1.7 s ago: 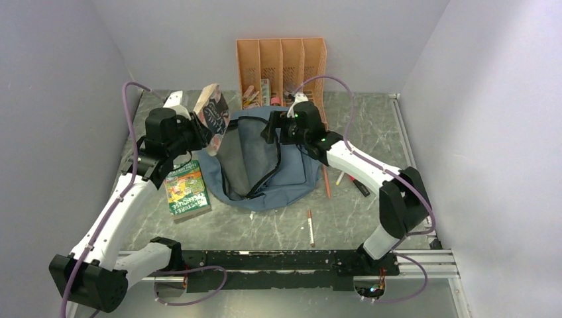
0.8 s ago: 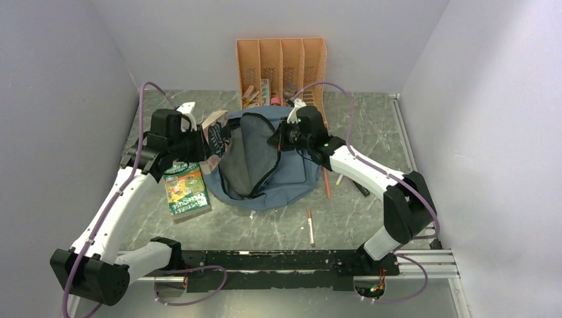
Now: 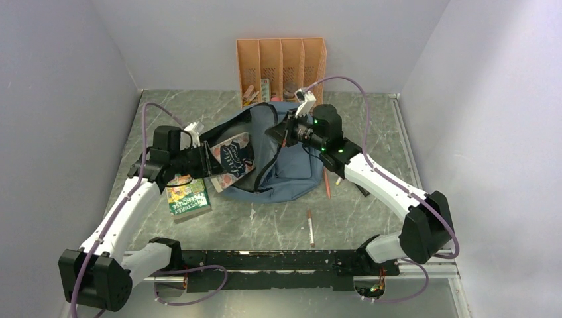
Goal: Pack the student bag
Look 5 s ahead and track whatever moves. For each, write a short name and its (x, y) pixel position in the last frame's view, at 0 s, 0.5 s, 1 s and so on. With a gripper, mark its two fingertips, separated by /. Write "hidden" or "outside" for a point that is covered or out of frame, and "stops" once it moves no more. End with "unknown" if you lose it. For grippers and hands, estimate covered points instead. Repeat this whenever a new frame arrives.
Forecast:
blue backpack: (264, 153) (265, 152) (265, 152) (263, 155) (261, 160) (261, 162) (259, 162) stops
dark and pink floral book: (231, 161) (235, 161) (238, 162) (241, 151) (250, 146) hidden hidden hidden hidden hidden hidden
robot's left gripper: (222, 170)/(226, 170) (229, 164)/(232, 163) (233, 170)/(235, 169) (238, 158)/(240, 157) (254, 160)/(256, 159) (256, 163)/(258, 162) (259, 161)/(262, 160) (266, 158)/(274, 156) (246, 146)/(261, 143) (218, 145)/(235, 143) (191, 145)/(213, 139)
robot's right gripper: (267, 131)/(267, 131) (259, 130)/(259, 130) (252, 122)/(252, 122) (245, 127)/(245, 127) (240, 127)/(240, 127) (240, 128)/(240, 128) (241, 128)/(241, 128) (241, 129)/(241, 129) (249, 120)/(249, 120) (257, 119)/(258, 119) (273, 150)/(277, 150)

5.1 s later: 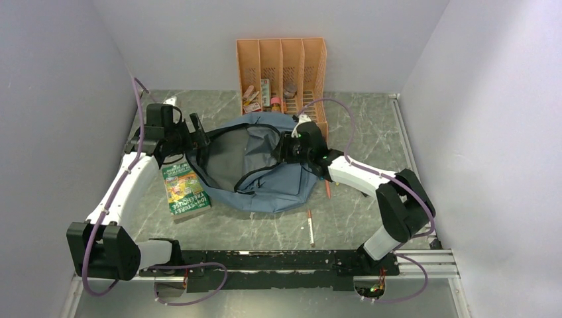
robot's left gripper: (186, 147)/(208, 140) (160, 156)/(185, 145) (145, 163)/(168, 149) (146, 191)/(167, 174) (158, 199)/(174, 183) (167, 196)/(174, 188) (169, 192)/(170, 192) (170, 192)/(170, 192) (170, 192)/(170, 192) (169, 192)/(169, 192) (163, 192)/(163, 192)
robot's right gripper: (273, 153)/(281, 153) (284, 138)/(302, 138) (277, 129)/(294, 129) (221, 149)/(235, 141) (188, 183)/(194, 178) (191, 198)/(199, 194) (198, 195)/(213, 190) (200, 195)/(212, 192) (197, 196)/(211, 194) (200, 194)/(215, 192) (195, 197)/(209, 194)

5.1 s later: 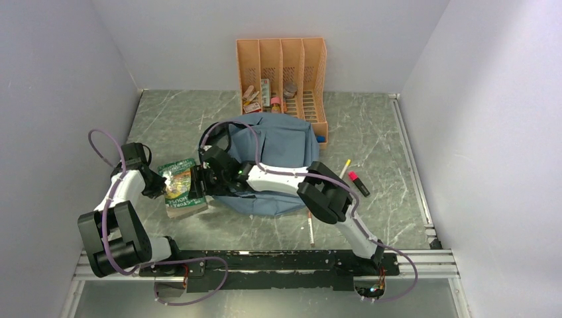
green paperback book: (183, 188) (183, 188) (183, 187) (182, 186) (181, 185) (181, 183) (184, 180) (186, 168) (219, 116) (256, 88) (269, 80)
robot's left gripper: (163, 192)/(163, 192) (163, 192)/(163, 192) (163, 192)/(163, 192) (164, 191)/(164, 191) (163, 188)/(163, 188) (164, 186)/(164, 186) (156, 182)/(169, 168) (156, 147)/(171, 132) (177, 121)/(191, 110) (211, 119)/(220, 110) (246, 112)/(252, 106)
robot's right gripper: (190, 197)/(204, 194) (192, 195)/(208, 193) (193, 190)/(207, 192) (187, 187)/(200, 191) (190, 189)/(198, 191) (190, 188)/(195, 190) (193, 188)/(198, 188) (196, 172)/(200, 171) (229, 119)/(232, 122) (265, 94)/(266, 98) (276, 88)/(276, 92)

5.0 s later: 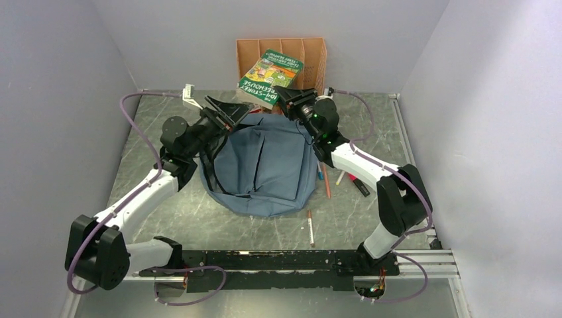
green paperback book: (270, 79) (269, 73) (268, 72) (269, 75) (272, 82) (277, 90) (278, 90) (273, 87) (266, 86) (218, 81) (171, 106)
robot's left gripper: (247, 112)/(253, 106) (258, 106)/(262, 98) (263, 89)/(264, 82) (264, 89)/(265, 88) (262, 97)/(262, 96) (266, 105)/(267, 105) (265, 100)/(267, 101) (267, 100)/(268, 100) (263, 100)/(263, 100) (215, 89)/(217, 88) (168, 117)/(173, 114)
robot's right gripper: (276, 87)/(276, 92) (276, 83)/(275, 87) (275, 84)/(275, 89) (273, 87)/(274, 94) (283, 84)/(289, 94) (283, 88)/(284, 90) (284, 88)/(284, 89) (281, 86)/(281, 87) (279, 87)/(280, 89) (284, 90)/(294, 96) (223, 133)/(243, 136)

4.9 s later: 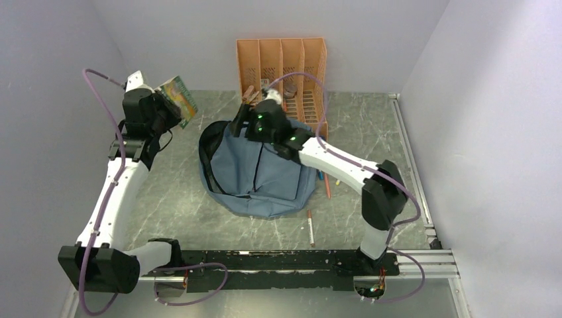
green paperback book: (175, 103) (160, 120) (171, 127) (196, 129) (215, 136) (226, 153) (237, 156) (247, 150) hidden hidden hidden
robot's left gripper: (174, 110)/(178, 108) (160, 125)/(165, 122) (171, 134)/(177, 131) (192, 128)/(198, 127) (209, 143)/(214, 142) (219, 159)/(223, 159) (233, 156)/(236, 155) (246, 154)/(249, 153) (263, 162)/(265, 160) (273, 166)/(275, 165) (270, 168)/(280, 163)
robot's right gripper: (230, 126)/(249, 130) (213, 140)/(236, 144) (230, 145)/(232, 145) (251, 124)/(251, 124) (264, 125)/(264, 125) (258, 125)/(258, 125) (244, 127)/(244, 127) (240, 129)/(240, 129) stops

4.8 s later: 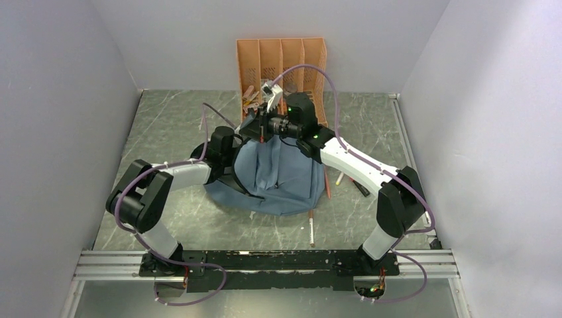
robot's left gripper: (272, 167)/(278, 163) (260, 166)/(274, 161) (226, 157)/(244, 154) (201, 147)/(222, 143) (181, 151)/(205, 145) (182, 155)/(206, 148) (182, 139)/(205, 132) (225, 112)/(246, 111) (256, 117)/(275, 119) (257, 120)/(271, 121) (262, 124)/(267, 124)
robot's right gripper: (240, 131)/(240, 131) (242, 129)/(242, 129) (243, 129)/(244, 129) (246, 130)/(246, 130) (220, 154)/(230, 149) (240, 136)/(261, 127) (258, 123)/(281, 120) (275, 127)/(292, 127) (275, 145)/(287, 146) stops

